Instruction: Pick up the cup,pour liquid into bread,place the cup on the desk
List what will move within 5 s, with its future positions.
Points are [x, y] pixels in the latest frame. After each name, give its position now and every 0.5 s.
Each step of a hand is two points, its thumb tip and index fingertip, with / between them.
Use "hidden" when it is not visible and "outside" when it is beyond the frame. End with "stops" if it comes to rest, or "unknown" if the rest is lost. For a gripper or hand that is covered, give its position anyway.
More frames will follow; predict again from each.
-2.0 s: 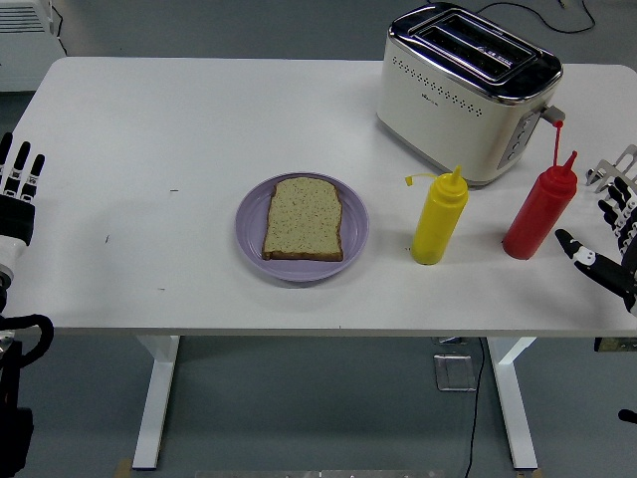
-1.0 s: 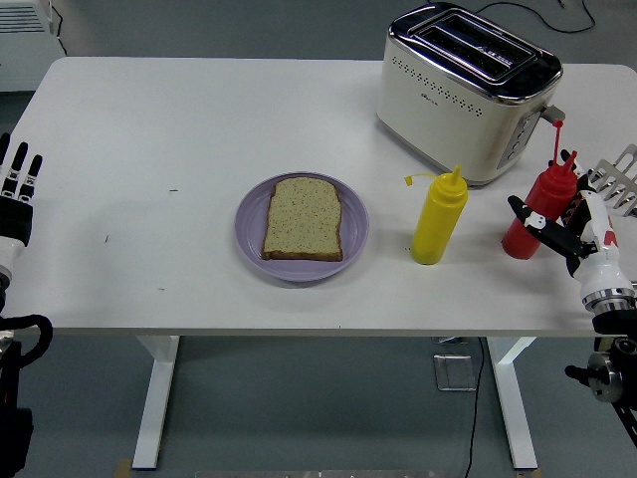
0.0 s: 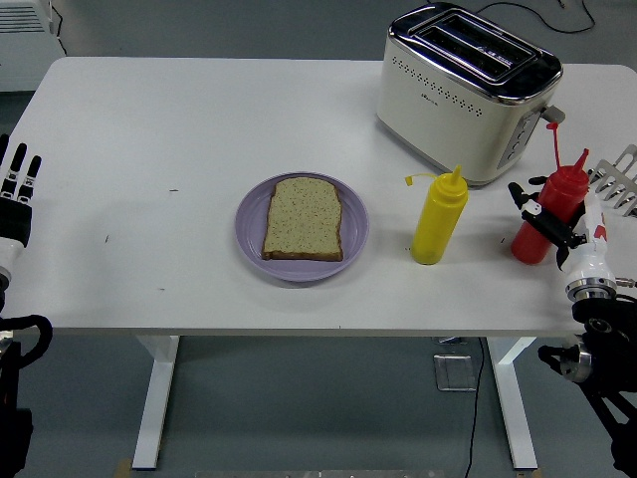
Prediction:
red squeeze bottle: [550, 212] [559, 210] [566, 184] [565, 85] [518, 48] [470, 59] [478, 37] [480, 44] [455, 85] [482, 36] [546, 45]
right robot hand: [511, 184]/[530, 180] [525, 173]/[540, 181] [535, 143]/[546, 152] [518, 52]/[531, 60] [463, 44]/[472, 33] [424, 85]/[422, 35] [430, 71]/[431, 12] [433, 78]/[431, 19] [415, 120]/[410, 67] [441, 60]/[438, 27] [496, 24]/[506, 25]

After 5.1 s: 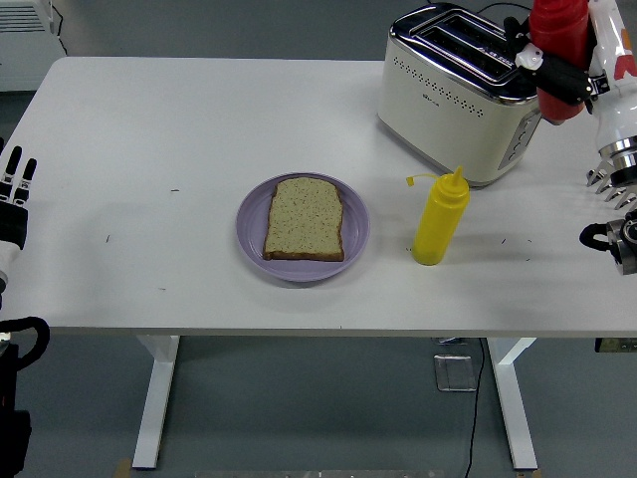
red squeeze bottle: [560, 51] [623, 127] [600, 171] [562, 189] [544, 201] [535, 203] [536, 204] [535, 205] [538, 207] stops
right robot hand: [508, 19]/[522, 28] [615, 83]/[608, 102] [588, 122]/[596, 134] [542, 146]/[550, 157] [524, 159]/[532, 168] [514, 164]/[522, 171] [516, 165]/[523, 172] [514, 170]/[521, 173] [515, 177]/[521, 175] [514, 187]/[523, 180] [515, 197]/[541, 175]

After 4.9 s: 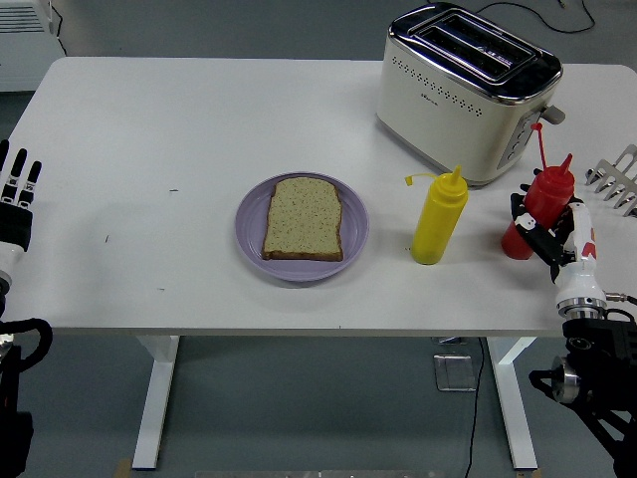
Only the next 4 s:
left robot hand: [38, 162]/[24, 149] [41, 164]/[27, 151] [39, 162]/[24, 149] [38, 159]/[23, 146] [38, 159]/[24, 146] [38, 159]/[24, 146] [40, 160]/[25, 147] [44, 158]/[30, 145] [48, 154]/[34, 141]
right robot hand: [514, 194]/[535, 171] [519, 208]/[567, 190] [550, 218]/[597, 183] [583, 217]/[628, 190] outside outside outside outside outside

